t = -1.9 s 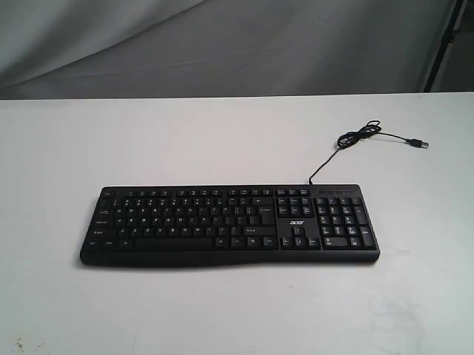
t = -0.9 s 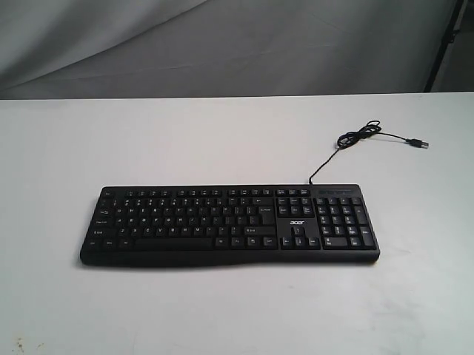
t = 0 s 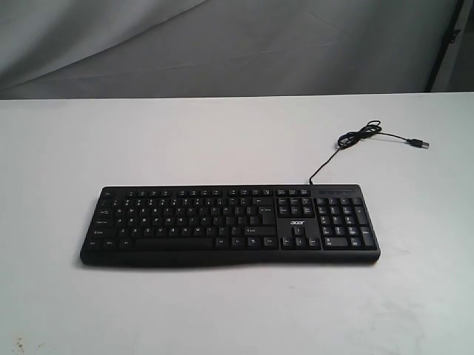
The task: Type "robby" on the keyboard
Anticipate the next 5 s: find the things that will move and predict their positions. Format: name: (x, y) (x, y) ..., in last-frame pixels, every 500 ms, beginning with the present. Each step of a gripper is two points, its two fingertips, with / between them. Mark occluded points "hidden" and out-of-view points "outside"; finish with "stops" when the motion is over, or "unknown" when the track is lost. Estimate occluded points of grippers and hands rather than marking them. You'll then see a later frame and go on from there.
robot's right gripper: outside outside (290, 44)/(290, 44) (214, 89)/(214, 89) (170, 163)/(170, 163) (147, 181)/(147, 181) (144, 201)/(144, 201) (146, 206)/(146, 206) (147, 205)/(147, 205) (147, 205)/(147, 205) (149, 209)/(149, 209)

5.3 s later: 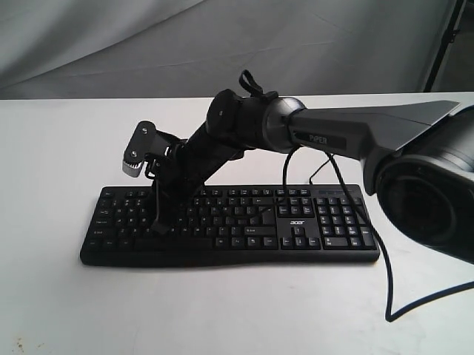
robot's right gripper: (148, 209)/(148, 209) (140, 183)/(140, 183) (174, 175)/(174, 175) (206, 192)/(206, 192) (207, 191)/(207, 191) (207, 201)/(207, 201) (207, 204)/(207, 204) (208, 206)/(208, 206) (209, 203)/(209, 203) (209, 203)/(209, 203) (208, 210)/(208, 210)

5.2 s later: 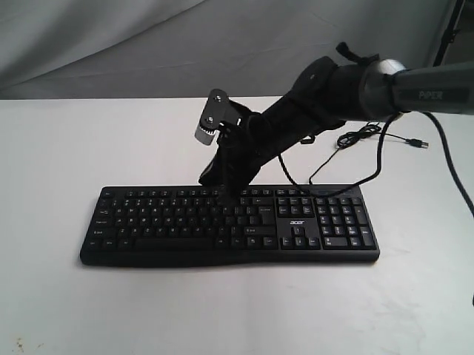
robot's right gripper: (204, 185)/(204, 185) (168, 220)/(168, 220) (166, 218)/(166, 218) (167, 224)/(167, 224) (166, 227)/(166, 227) (166, 228)/(166, 228) (163, 215)/(163, 215) (167, 232)/(167, 232) (161, 210)/(161, 210) (164, 202)/(164, 202) (169, 198)/(169, 198)

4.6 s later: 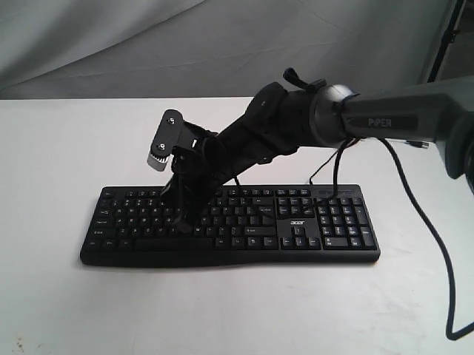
robot's right gripper: (165, 200)/(165, 200) (171, 203)/(171, 203) (173, 207)/(173, 207) (173, 204)/(173, 204) (172, 207)/(172, 207) (171, 176)/(171, 176) (199, 65)/(199, 65) outside outside stops

